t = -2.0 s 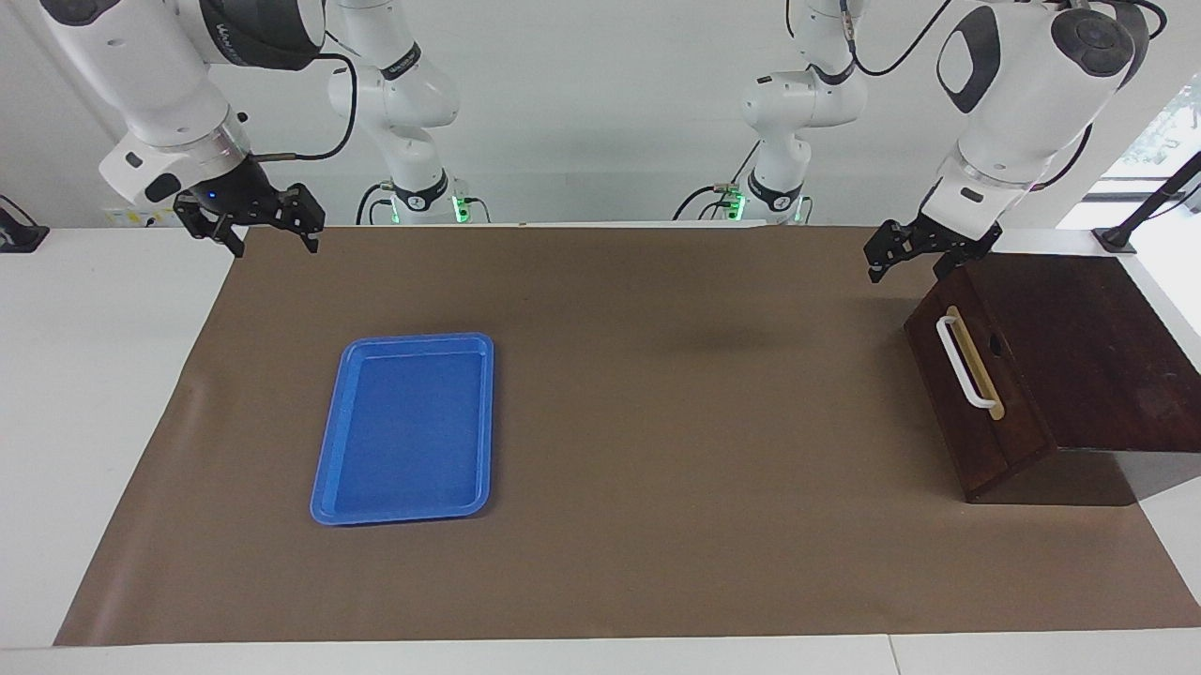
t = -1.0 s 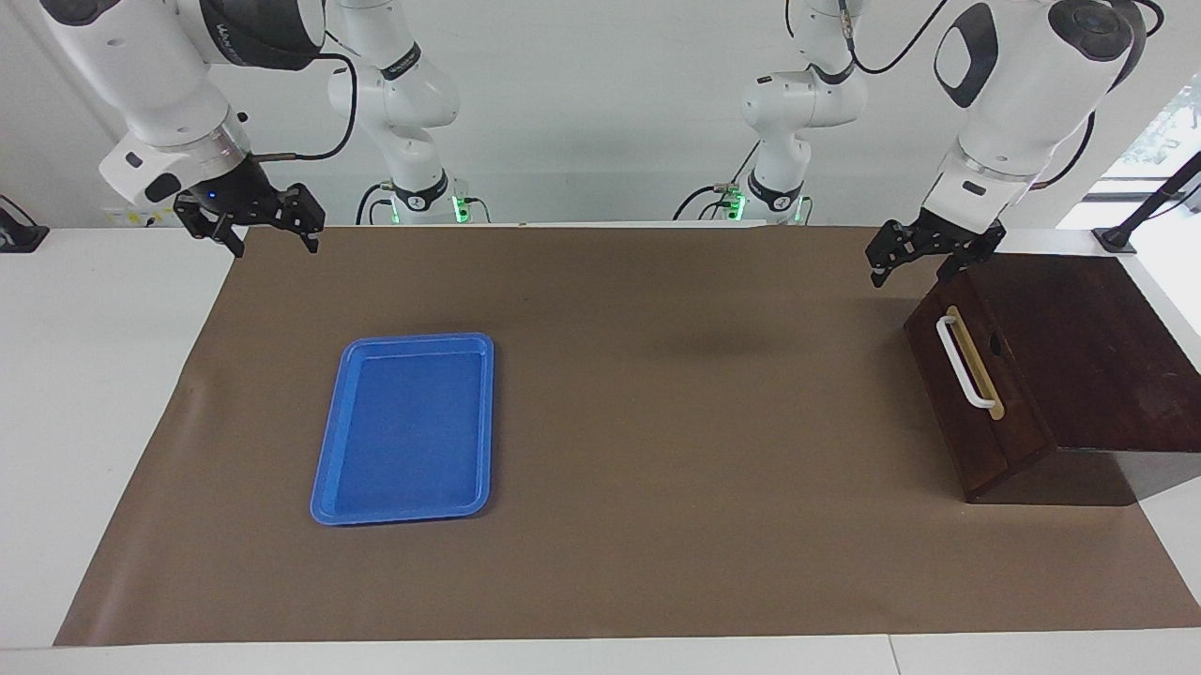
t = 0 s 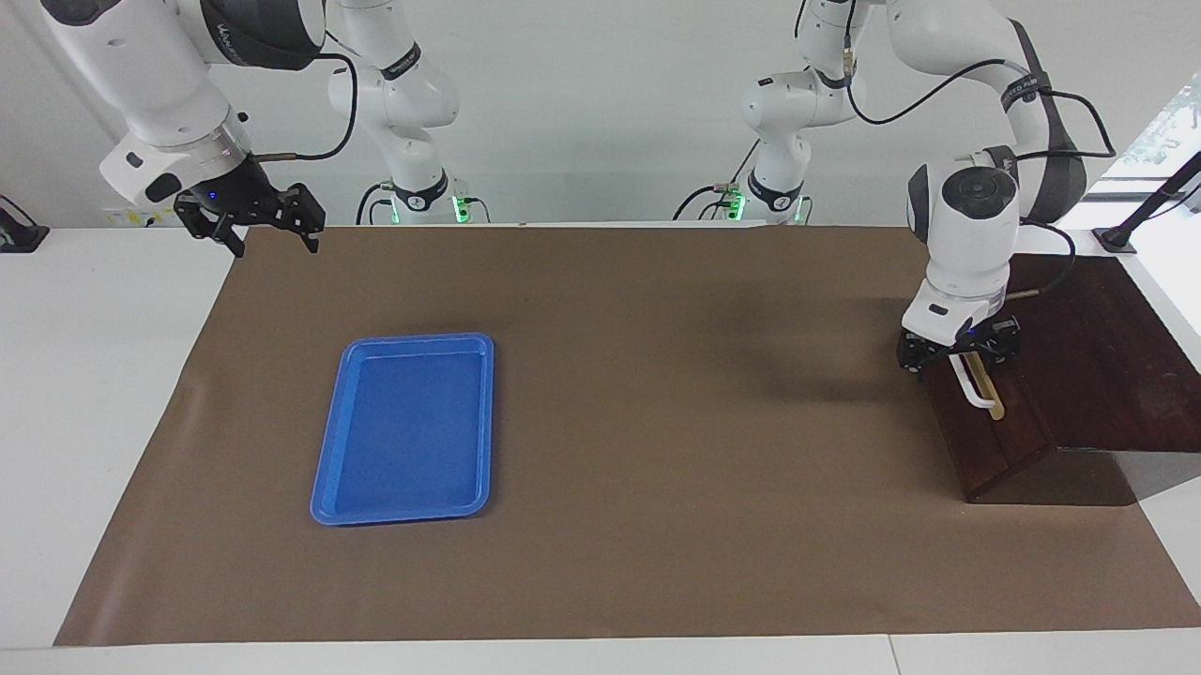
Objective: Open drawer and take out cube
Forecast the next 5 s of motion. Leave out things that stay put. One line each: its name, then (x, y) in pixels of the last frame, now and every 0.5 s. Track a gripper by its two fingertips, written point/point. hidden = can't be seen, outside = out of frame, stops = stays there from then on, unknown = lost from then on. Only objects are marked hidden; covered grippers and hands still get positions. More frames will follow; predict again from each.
wooden drawer with white handle: (1051, 371) (1051, 371) (1045, 371) (1010, 371) (979, 370) (949, 368) (941, 368) (948, 369) stops
yellow cube: hidden hidden hidden (965, 347) (947, 346) (917, 344) stops
robot's left gripper: (925, 380)/(989, 372) (926, 388)/(990, 381) (911, 395)/(972, 390) (862, 402)/(921, 395) (823, 401)/(880, 393) (793, 397)/(848, 390) (787, 395)/(843, 388) (804, 389)/(860, 378) (825, 371)/(883, 354) (957, 339)/(988, 301) (962, 361)/(948, 315)

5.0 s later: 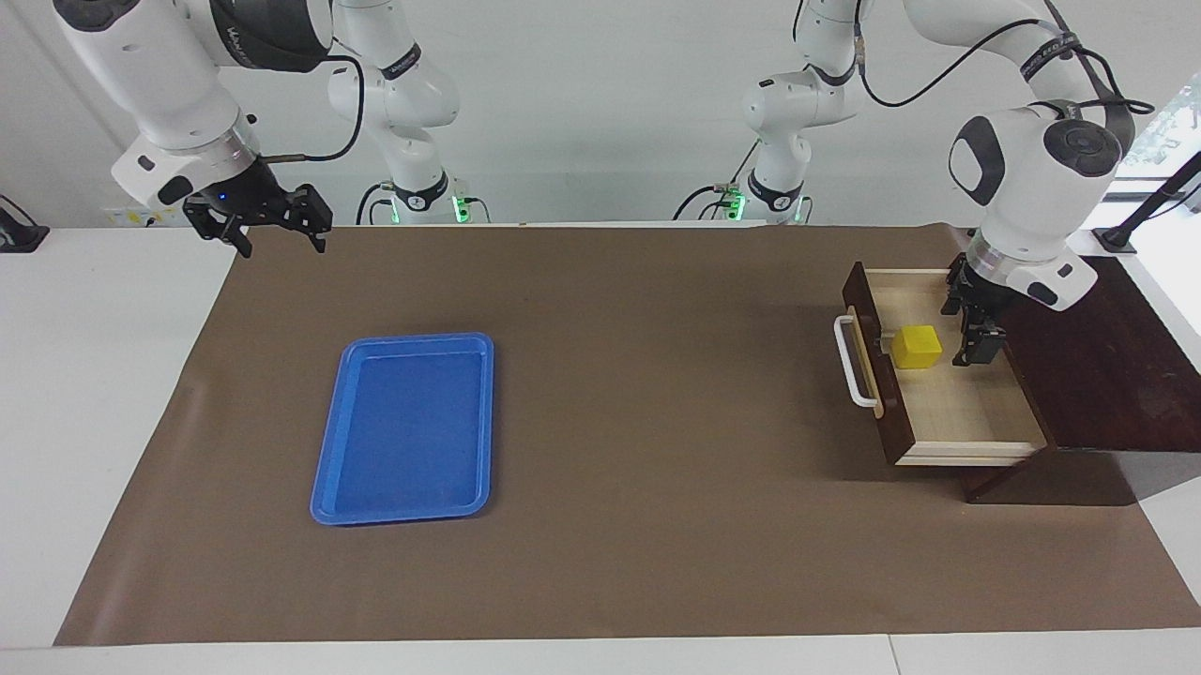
yellow cube: (916, 347) (916, 347) (915, 346) (897, 326) (806, 321) (687, 315) (673, 316) (666, 318) stops
robot's left gripper: (962, 361)/(948, 315) (945, 367)/(925, 323) (939, 363)/(925, 337) (935, 336)/(918, 308) (779, 336)/(765, 309) (693, 334)/(682, 308) stops
robot's right gripper: (250, 252)/(319, 247) (256, 255)/(324, 251) (299, 255)/(361, 262) (376, 256)/(424, 276) (493, 281)/(523, 314) (582, 288)/(600, 328) (604, 295)/(617, 339) (621, 306)/(634, 349) (635, 311)/(644, 355) (650, 304)/(662, 347) (651, 305)/(663, 348)

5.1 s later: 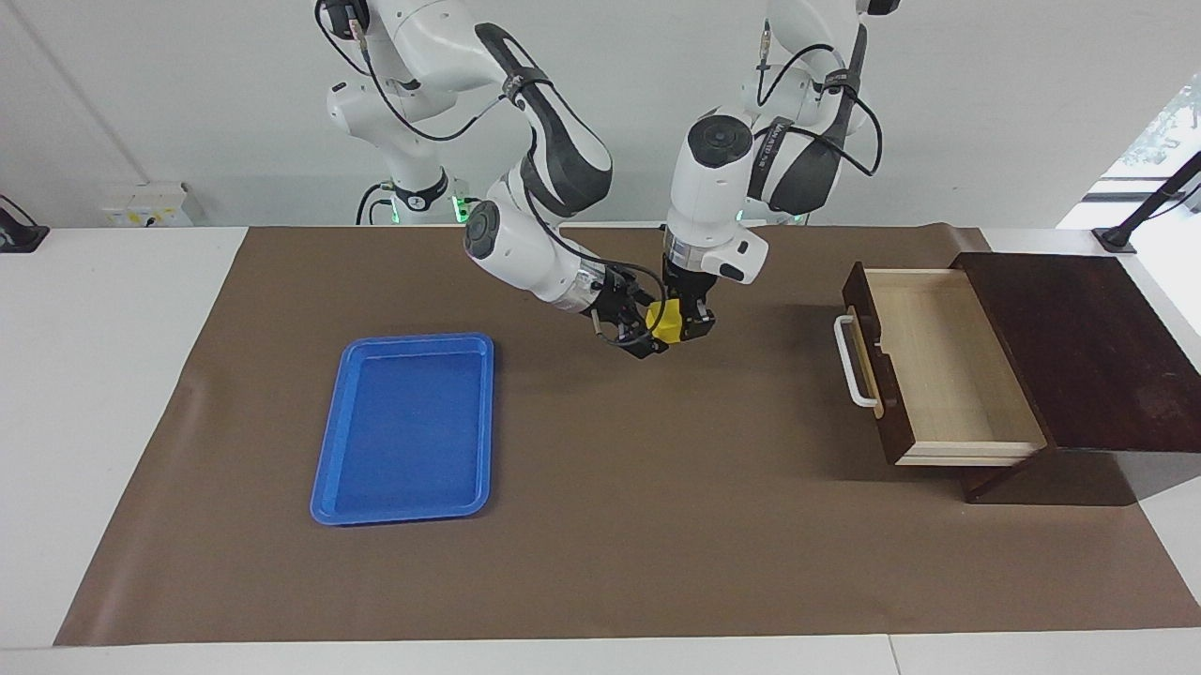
wooden drawer with white handle: (951, 369) (951, 369) (951, 369) (951, 369) (952, 369) (953, 369) (961, 369) (1005, 370) (1050, 371) stops
yellow cube: (664, 321) (664, 321) (664, 321) (664, 321) (665, 322) (602, 354) (524, 389) (460, 420) (445, 435) stops
robot's left gripper: (687, 339)/(675, 314) (687, 339)/(675, 314) (686, 338)/(675, 313) (694, 342)/(680, 311) (788, 372)/(769, 326) (882, 390)/(866, 343) (898, 388)/(884, 341) (972, 383)/(957, 336) (989, 382)/(974, 335) (931, 341)/(943, 295) (884, 270)/(927, 245)
robot's right gripper: (651, 305)/(663, 348) (652, 305)/(664, 347) (657, 318)/(664, 343) (658, 317)/(665, 343) (657, 318)/(665, 344) (608, 345)/(611, 374) (496, 393)/(491, 424) (443, 423)/(435, 454) (445, 428)/(437, 457) (449, 420)/(440, 457) (451, 412)/(444, 459)

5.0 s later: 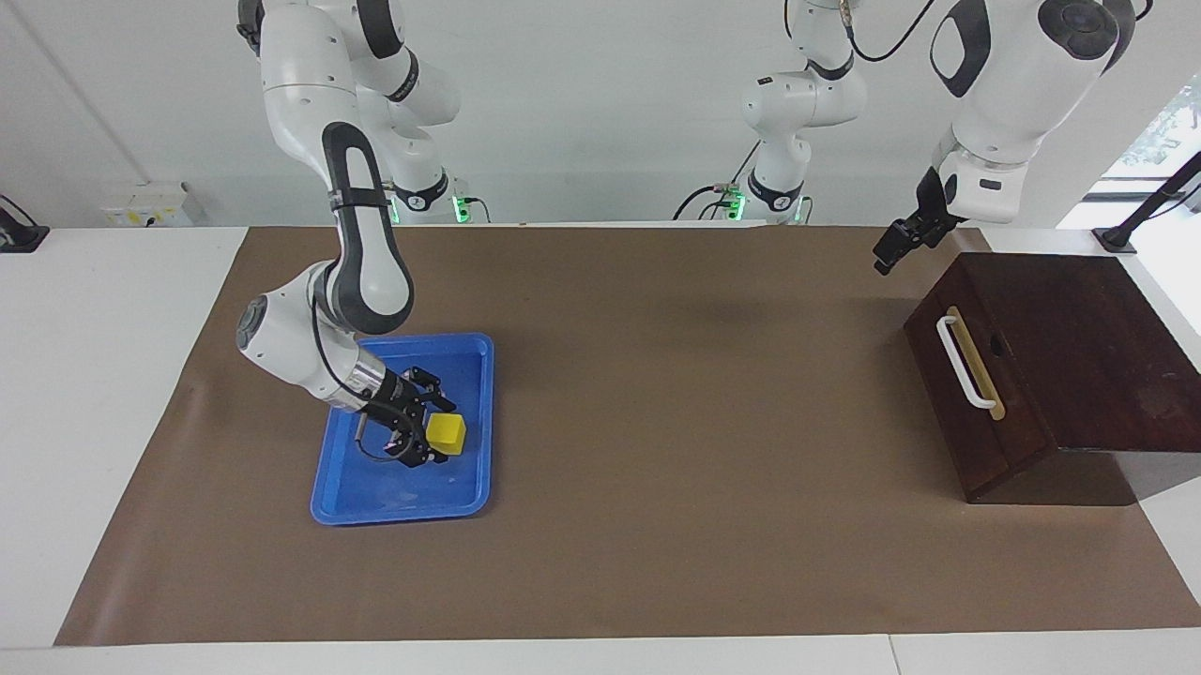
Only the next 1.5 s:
robot's right gripper: (451, 412)/(444, 459) (423, 376)/(429, 421) (351, 326)/(396, 347) (278, 285)/(346, 282)

